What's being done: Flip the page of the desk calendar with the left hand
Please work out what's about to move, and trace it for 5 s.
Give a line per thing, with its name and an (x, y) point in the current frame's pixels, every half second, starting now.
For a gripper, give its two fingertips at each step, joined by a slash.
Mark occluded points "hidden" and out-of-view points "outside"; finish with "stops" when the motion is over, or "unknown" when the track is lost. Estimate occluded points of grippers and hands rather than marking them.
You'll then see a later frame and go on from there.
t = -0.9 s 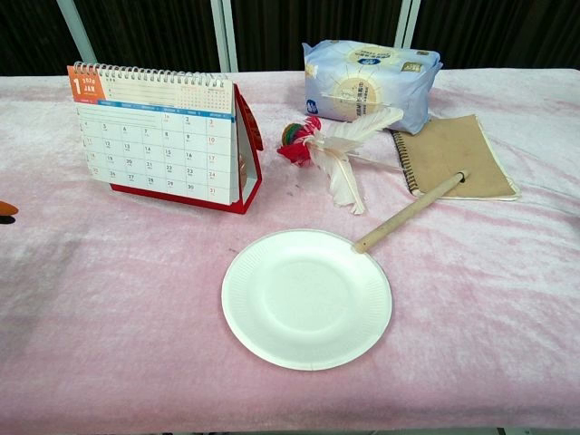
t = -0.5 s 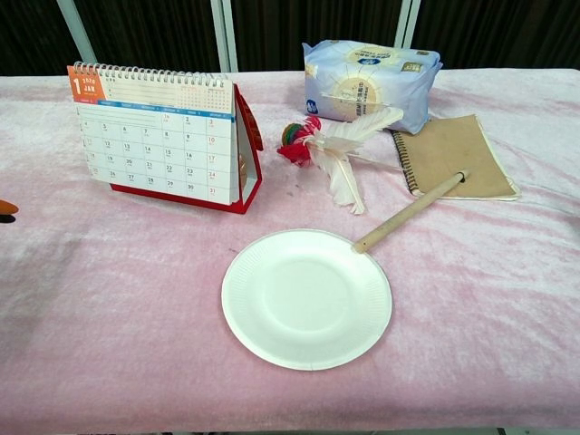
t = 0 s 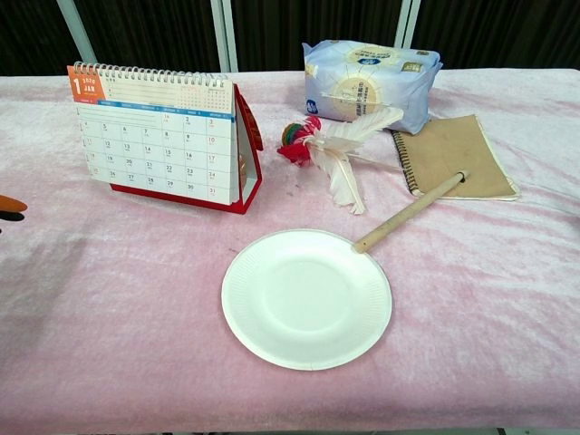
January calendar page: (156, 134) (156, 134) (156, 134) (156, 134) (154, 135) (152, 135) (149, 131) (144, 120) (140, 111) (138, 89) (149, 49)
left gripper: (24, 204)/(27, 208) (19, 162)/(0, 231) (54, 158)/(53, 232) (80, 169)/(84, 235) (94, 174)/(98, 239) (106, 174)/(109, 239) (117, 169)/(119, 235) (115, 163)/(114, 232) (98, 157)/(92, 225) (109, 160)/(97, 213) (121, 131)/(107, 185)

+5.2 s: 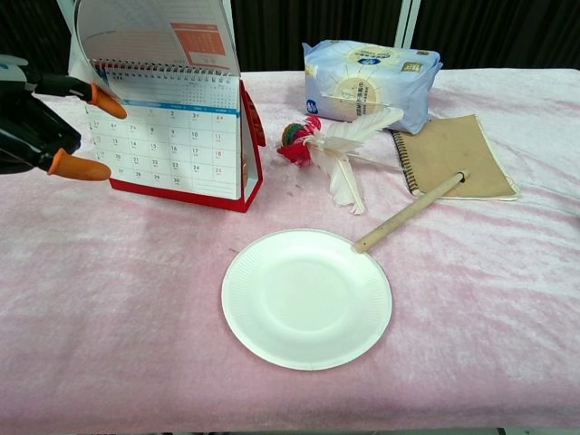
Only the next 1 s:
January calendar page: (154, 32) (169, 37) hidden
left gripper: (126, 116)/(111, 173) (131, 59)/(119, 123) (110, 15)/(111, 102)

